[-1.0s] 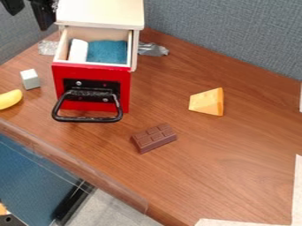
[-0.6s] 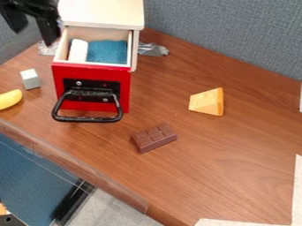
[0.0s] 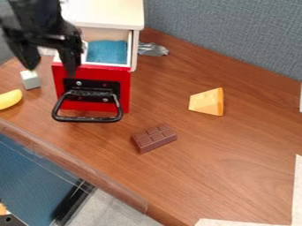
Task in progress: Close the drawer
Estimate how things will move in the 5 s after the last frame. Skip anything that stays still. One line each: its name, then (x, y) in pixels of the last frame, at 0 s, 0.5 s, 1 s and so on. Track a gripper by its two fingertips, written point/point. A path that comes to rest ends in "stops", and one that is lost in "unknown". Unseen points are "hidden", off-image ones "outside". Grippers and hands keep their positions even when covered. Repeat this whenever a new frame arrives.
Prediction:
red drawer with black handle: (93, 70) (93, 70) (93, 70) (94, 68) (95, 63) (96, 59) (97, 54) (100, 46) (102, 39) (103, 36) (103, 36)
black robot gripper: (31, 70)/(72, 75) (43, 99)/(84, 106) (56, 127)/(96, 137) (60, 136)/(99, 146) (59, 130)/(97, 138) (58, 125)/(95, 131) (59, 118)/(95, 122) (63, 108)/(97, 113) (66, 98)/(99, 103) (62, 101)/(96, 107) (45, 107)/(85, 117)

